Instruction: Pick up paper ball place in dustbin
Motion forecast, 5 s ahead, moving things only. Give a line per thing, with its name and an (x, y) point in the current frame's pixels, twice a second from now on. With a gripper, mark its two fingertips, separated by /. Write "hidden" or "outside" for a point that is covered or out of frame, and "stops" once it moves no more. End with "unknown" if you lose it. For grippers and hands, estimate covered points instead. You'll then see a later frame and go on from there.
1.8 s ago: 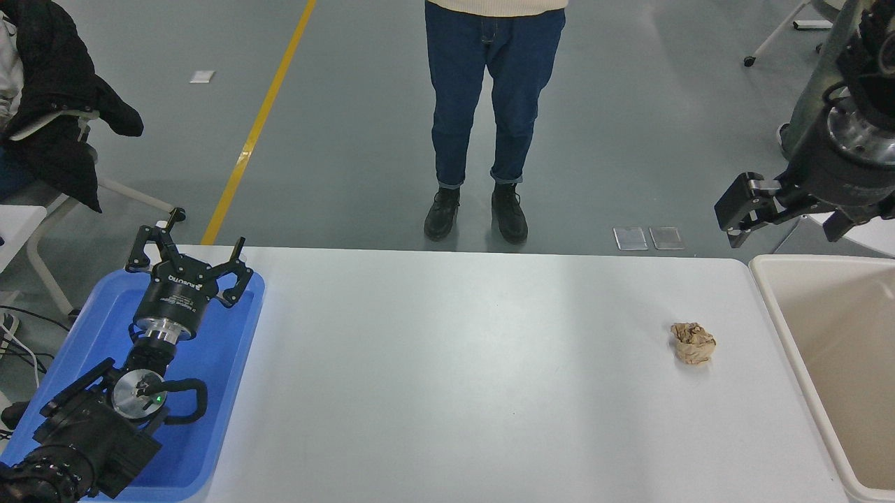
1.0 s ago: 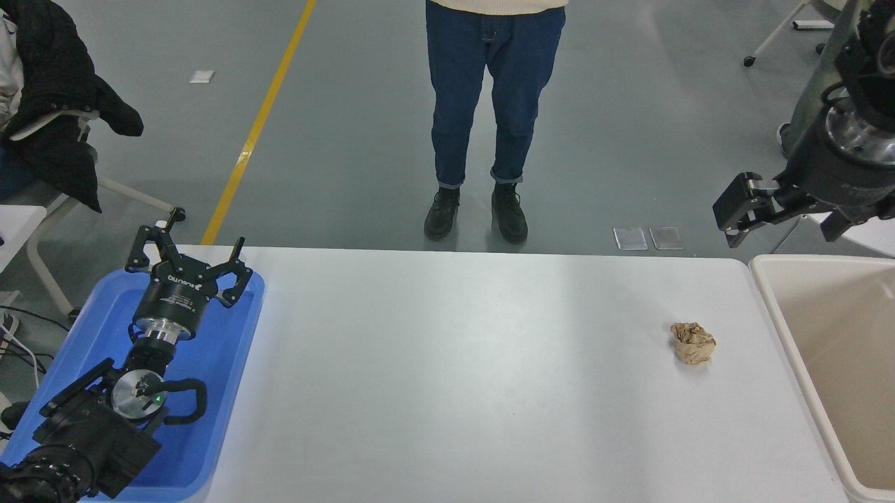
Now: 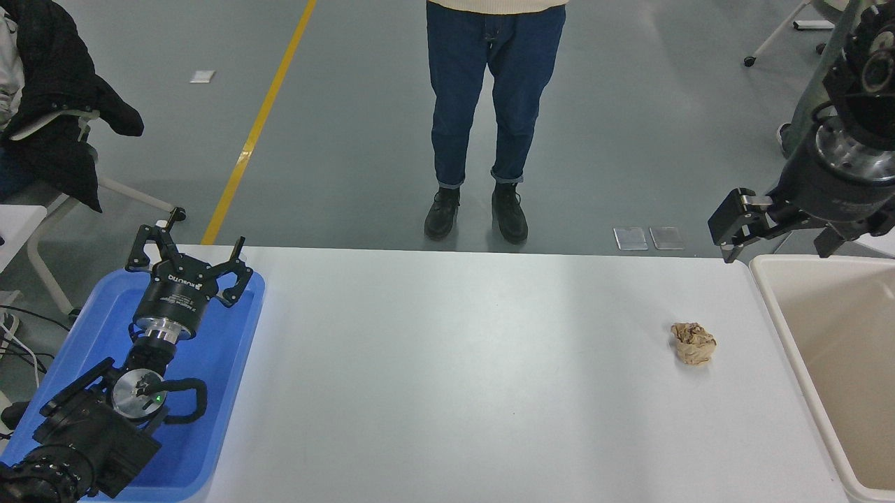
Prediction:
crumpled brown paper ball: (694, 344) (694, 344) (694, 344) (694, 344) (694, 344) (694, 344) (691, 345) (677, 345) (677, 349) (674, 377) (702, 344)
robot's right gripper: (731, 258)/(819, 254) (712, 298)/(792, 298) (679, 322)/(746, 329) (670, 328)/(729, 341) (675, 326)/(731, 340) (674, 328)/(726, 342) (682, 334)/(715, 344) (679, 345)/(679, 345) (675, 346)/(675, 346) (672, 370)/(672, 370) (709, 370)/(709, 370)

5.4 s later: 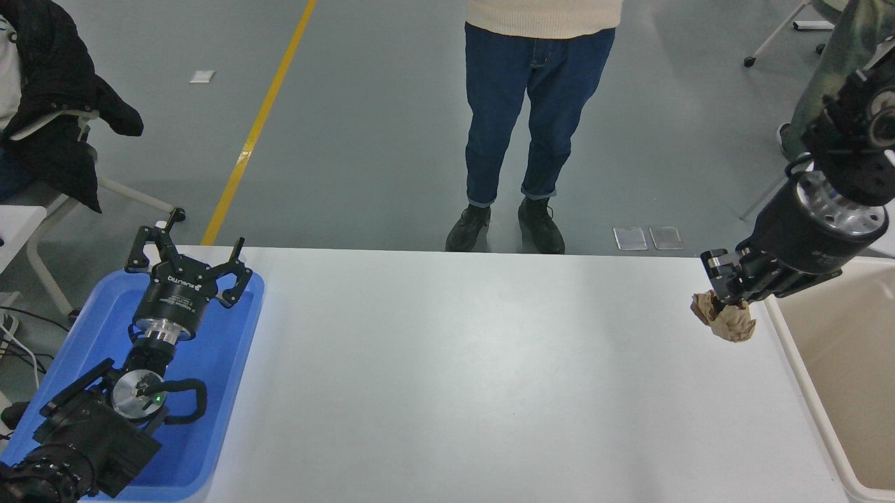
crumpled brown paper ball: (724, 316) (755, 285) hidden hidden hidden hidden hidden hidden hidden hidden hidden
robot's right gripper: (727, 309)/(727, 309) (758, 282)/(758, 282) (866, 268)/(866, 268) outside outside outside outside outside (888, 295)/outside (802, 249)/(791, 303) (749, 215)/(708, 256)

